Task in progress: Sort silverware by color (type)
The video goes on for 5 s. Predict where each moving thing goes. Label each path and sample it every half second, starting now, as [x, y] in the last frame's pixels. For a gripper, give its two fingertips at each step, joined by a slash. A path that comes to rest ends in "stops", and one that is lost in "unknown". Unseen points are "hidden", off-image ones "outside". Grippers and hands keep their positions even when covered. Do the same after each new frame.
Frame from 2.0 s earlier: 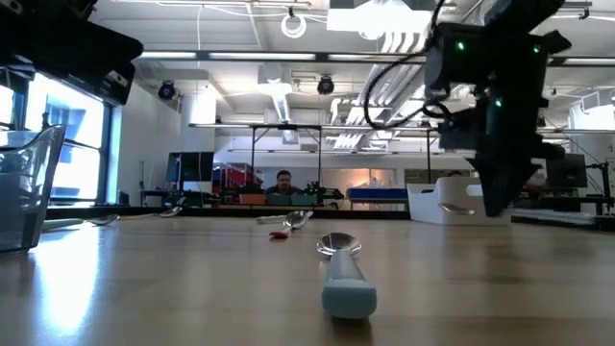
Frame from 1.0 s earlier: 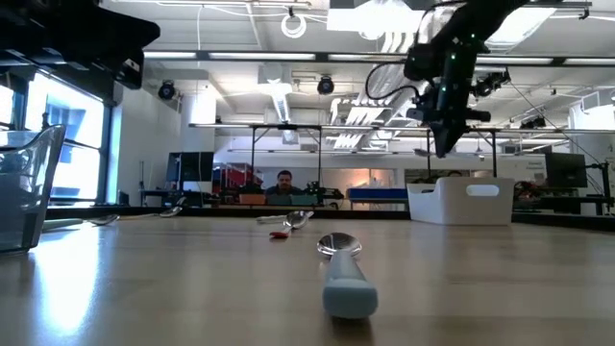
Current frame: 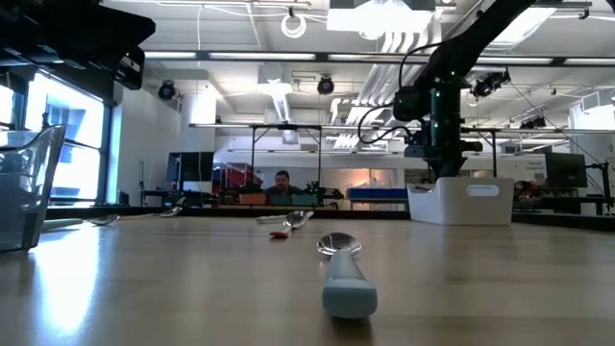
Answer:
robot's left gripper: [150, 25]/[150, 25] [151, 26]/[151, 26] [170, 49]/[170, 49] [156, 109]/[156, 109] [161, 159]/[161, 159] [149, 191]/[154, 193] [155, 200]/[161, 201] [146, 186]/[152, 187] [149, 182]/[149, 183] [161, 184]/[162, 184] [152, 195]/[162, 192]
robot's right gripper: [443, 192]/[444, 192] [442, 193]/[447, 192] [429, 143]/[429, 143] [374, 94]/[374, 94] [374, 79]/[374, 79] stops

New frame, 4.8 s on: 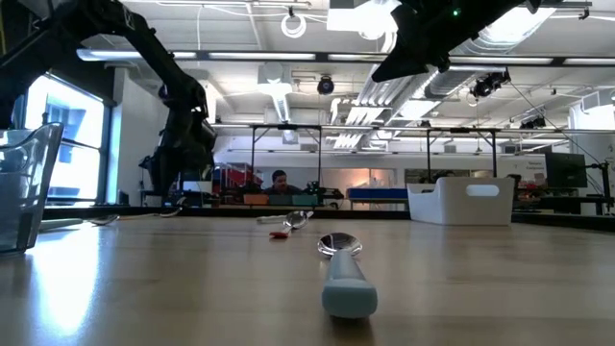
robot's left gripper: [156, 192]/[163, 190] [146, 202]/[158, 199] [153, 206]/[165, 203] [161, 184]/[171, 182] [162, 190]/[168, 190] [168, 200]/[180, 198] [169, 208]/[179, 206] [175, 207]/[180, 205] [177, 204]/[177, 204] [178, 200]/[183, 198] [171, 205]/[179, 202]

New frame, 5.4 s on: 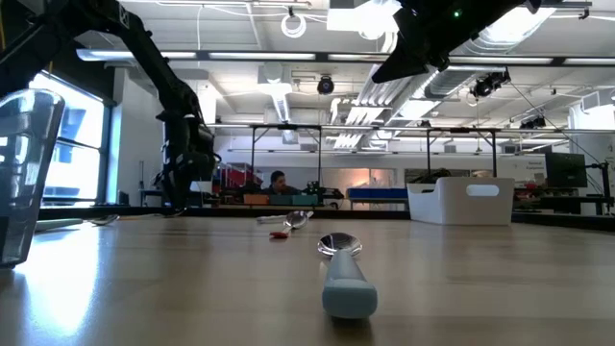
clear plastic bin: [16, 175] [10, 163] hidden hidden hidden hidden hidden [27, 178] [42, 194] stops
robot's left gripper: [177, 208]/[182, 205] [180, 207]/[184, 204] [179, 201]/[179, 201] [204, 149]/[204, 149] [161, 77]/[161, 77] [43, 42]/[43, 42] outside [27, 142]/[27, 142] [38, 130]/[38, 130] [103, 91]/[103, 91] outside
robot's right gripper: [374, 80]/[374, 80] [374, 80]/[374, 80] [375, 82]/[375, 82] [375, 81]/[375, 81] [367, 68]/[367, 68] stops

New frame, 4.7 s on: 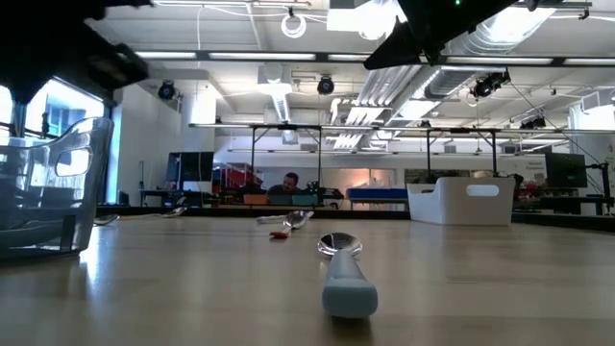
clear plastic bin: [42, 194] [42, 194] [75, 198] [83, 199] [86, 200] [86, 200] [91, 200] stops
robot's left gripper: [15, 103]/[15, 103] [39, 139]/[39, 139] [164, 143]/[164, 143] [162, 139]/[162, 139] [76, 145]/[76, 145] outside outside [148, 139]/[148, 139] [161, 183]/[161, 184] [154, 207]/[160, 209] [158, 217]/[160, 217]

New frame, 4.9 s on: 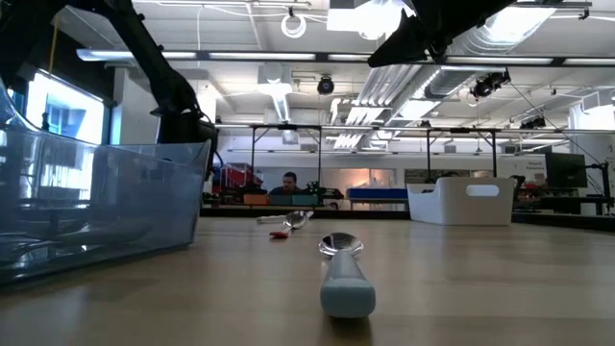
orange-handled spoon: hidden hidden [227, 102] [239, 60] [246, 41] [256, 29] [344, 130] [483, 233] [538, 256] [538, 237] [540, 140]
robot's left gripper: [157, 216]/[160, 218] [169, 199]/[169, 199] [224, 116]/[224, 116] [242, 51]/[242, 51] [243, 24]/[243, 24] [242, 19]/[242, 18] [243, 21]/[241, 4] [243, 15]/outside [243, 18]/[238, 1] [242, 22]/[237, 8] [242, 27]/[237, 14]
robot's right gripper: [369, 64]/[369, 64] [371, 68]/[371, 68] [365, 85]/[365, 85] [268, 61]/[279, 64] [248, 56]/[263, 57] [254, 63]/[255, 63] [305, 15]/[305, 15] [410, 30]/[410, 30] [503, 151]/[505, 157] [578, 266]/[568, 257] [574, 287]/[573, 287]

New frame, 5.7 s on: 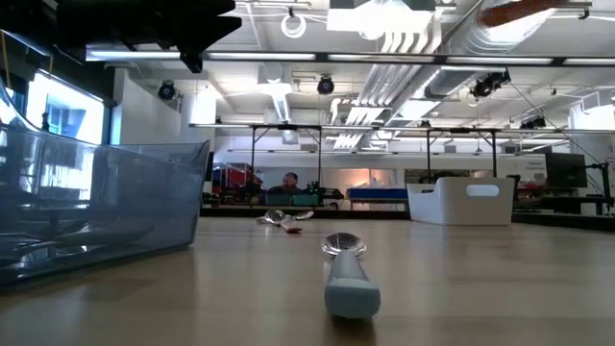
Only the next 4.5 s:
clear plastic bin: [92, 200] [92, 200] [92, 200] [92, 200] [88, 200] [85, 200] [80, 200] [69, 199] [58, 198] [54, 198]
robot's left gripper: [240, 20]/[234, 6] [237, 14]/outside [236, 31]/[229, 17] [198, 62]/[195, 58] [179, 83]/[179, 83] [153, 71]/[153, 71] [155, 77]/[155, 77] [149, 63]/[149, 63] [143, 81]/[143, 81] [147, 84]/[147, 84]
robot's right gripper: outside outside outside outside [360, 138]/[360, 138] [257, 175]/[257, 175] [167, 181]/[167, 181] [193, 158]/[193, 158] [334, 198]/[334, 198] [365, 181]/[386, 193]

